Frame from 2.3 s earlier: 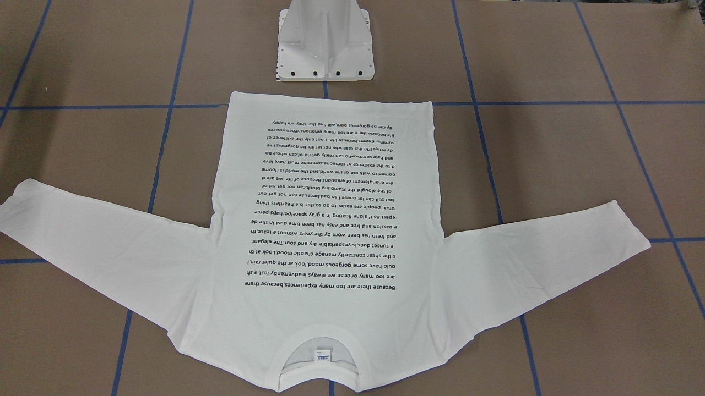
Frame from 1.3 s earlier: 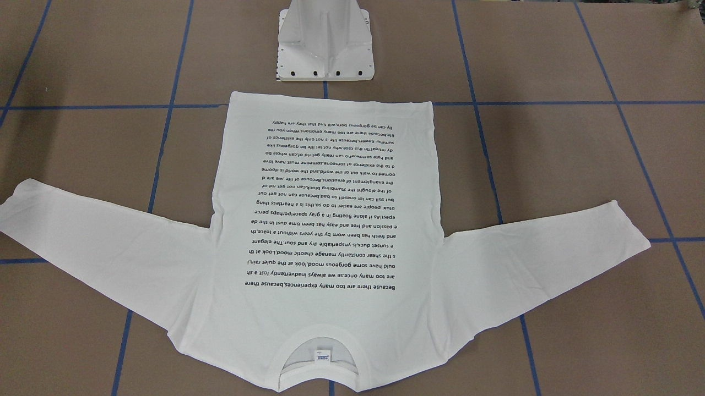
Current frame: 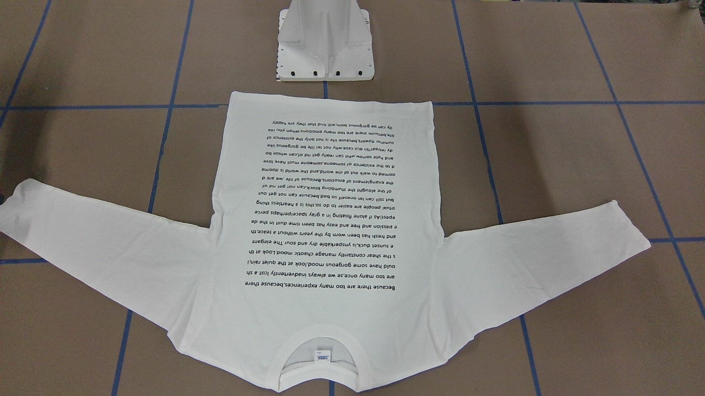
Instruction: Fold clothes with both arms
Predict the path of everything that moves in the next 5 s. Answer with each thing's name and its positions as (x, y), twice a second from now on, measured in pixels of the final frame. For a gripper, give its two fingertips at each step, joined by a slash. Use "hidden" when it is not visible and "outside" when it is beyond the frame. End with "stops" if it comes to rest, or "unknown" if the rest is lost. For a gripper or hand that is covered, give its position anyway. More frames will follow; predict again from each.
white long-sleeve shirt with black text: (324, 249) (324, 249) (324, 249) (324, 249) (324, 249) (326, 249) (335, 249) (346, 249) (354, 249) (359, 249) (361, 249)
robot's right gripper: (0, 202)/outside (14, 208)/outside (21, 207)/outside (21, 208)/outside (18, 216)/(11, 217) (24, 215)/(23, 215) (73, 195)/(73, 195) (185, 187)/(184, 187) (325, 189)/(324, 189) (378, 200)/(377, 200) (402, 218)/(401, 219)

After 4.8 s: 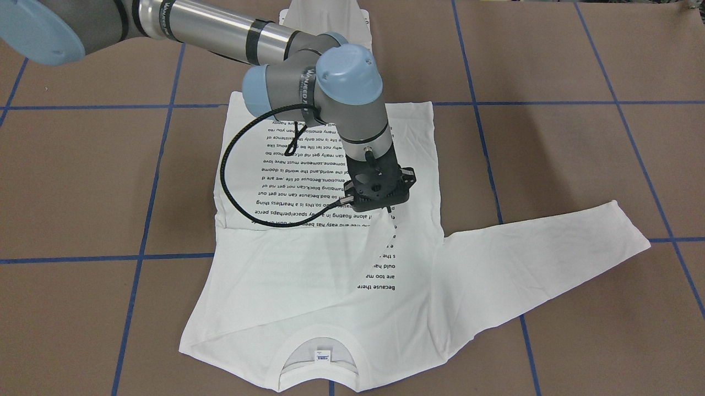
robot's left gripper: outside outside outside outside outside/(687, 190) (695, 205)/(656, 209) (678, 226)/(639, 228) (668, 229)/(629, 229) (664, 227)/(627, 227) (655, 227)/(622, 226) (649, 226)/(620, 225)
robot's right gripper: (387, 210)/(386, 210) (425, 224)/(423, 224) (460, 217)/(430, 226) (436, 220)/(389, 229) (346, 239)/(295, 243) (209, 235)/(151, 245) (138, 224)/(81, 238) (128, 222)/(72, 235) (127, 218)/(70, 231) stops

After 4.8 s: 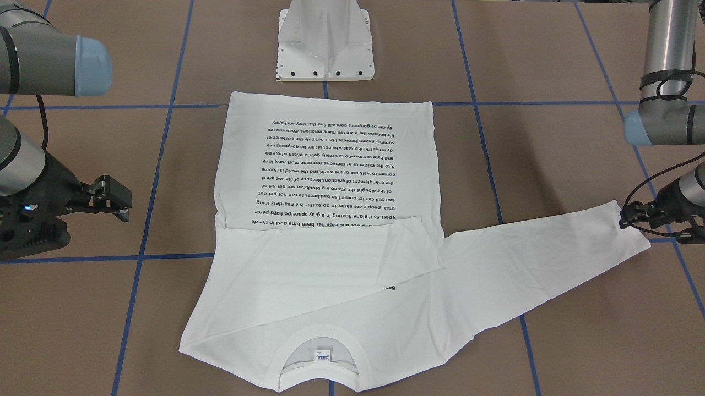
white long-sleeve shirt with black text: (361, 249) (361, 249) (361, 249) (361, 249) (361, 249) (362, 249) (363, 249) (362, 249) (353, 247) (340, 245) (331, 244)
robot's left gripper: (649, 226)/(621, 226) (648, 225)/(619, 224) (647, 225)/(619, 224) (642, 225)/(621, 225) (638, 225)/(620, 225) (636, 226)/(621, 225) (621, 224)/(620, 224) (610, 225)/(609, 224) (587, 225)/(585, 225) (493, 241)/(491, 241) (337, 239)/(335, 239)
robot's right gripper: (126, 217)/(69, 230) (124, 216)/(66, 229) (120, 216)/(62, 229) (116, 217)/(58, 230) (111, 219)/(52, 231) (106, 220)/(46, 232) (104, 220)/(44, 232) (100, 209)/(40, 221) (79, 191)/(22, 200) (56, 181)/(4, 190) (46, 177)/outside

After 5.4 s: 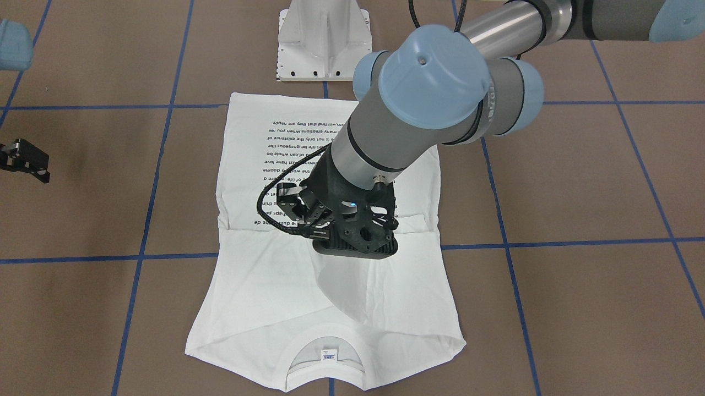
robot's left gripper: (303, 228)/(301, 228) (282, 211)/(280, 211) (255, 189)/(254, 188) (252, 202)/(250, 201) (245, 197)/(241, 195) (256, 195)/(219, 183) (293, 213)/(249, 202) (360, 214)/(319, 205) (438, 177)/(399, 168) (485, 147)/(446, 141) (492, 145)/(453, 140)
robot's right gripper: (46, 179)/outside (48, 189)/outside (49, 191)/outside (53, 194)/(1, 202) (56, 198)/(5, 207) (62, 201)/(10, 211) (77, 192)/(27, 200) (127, 168)/(80, 173) (175, 137)/(132, 141) (208, 112)/(170, 114) (237, 96)/(202, 98)

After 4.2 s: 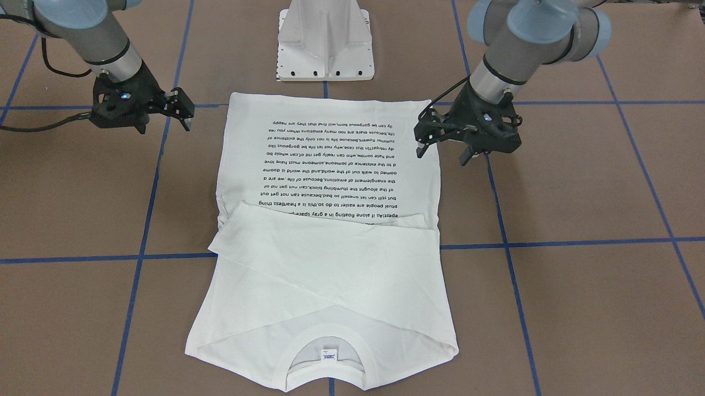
robot's left gripper: (464, 160)/(425, 153) (491, 145)/(452, 140) (491, 144)/(452, 140) (488, 144)/(449, 139) stops
robot's right gripper: (190, 127)/(150, 130) (222, 102)/(186, 103) (248, 98)/(214, 100) (253, 100)/(221, 101) (252, 104)/(224, 105) (250, 105)/(226, 105) (248, 105)/(226, 105) (244, 105)/(223, 105) (243, 105)/(224, 105) (242, 104)/(229, 104) (241, 102)/(240, 102)

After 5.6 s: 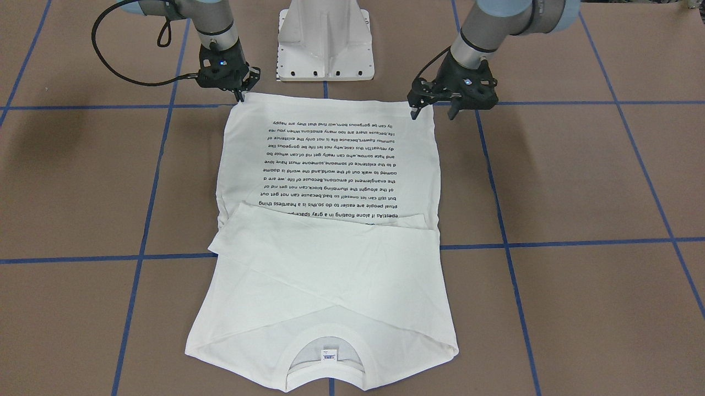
white long-sleeve shirt with black text: (327, 243) (327, 243) (327, 242) (327, 242) (327, 242) (327, 242) (327, 242) (327, 242) (328, 228) (328, 215) (328, 207)
robot's left gripper: (446, 118)/(412, 117) (429, 102)/(399, 105) (441, 108)/(412, 112) (442, 112)/(417, 117) (438, 113)/(418, 117) (435, 111)/(416, 114) (429, 110)/(417, 112) (419, 104)/(418, 104) (414, 84)/(413, 84) (411, 60)/(411, 60) (408, 46)/(407, 46)
robot's right gripper: (242, 100)/(241, 100) (242, 97)/(241, 97) (241, 97)/(240, 97) (240, 97)/(239, 98) (236, 100)/(235, 100) (232, 101)/(231, 101) (231, 102)/(229, 102) (229, 103)/(228, 103) (222, 96)/(221, 96) (213, 74)/(211, 74) (208, 53)/(207, 53)

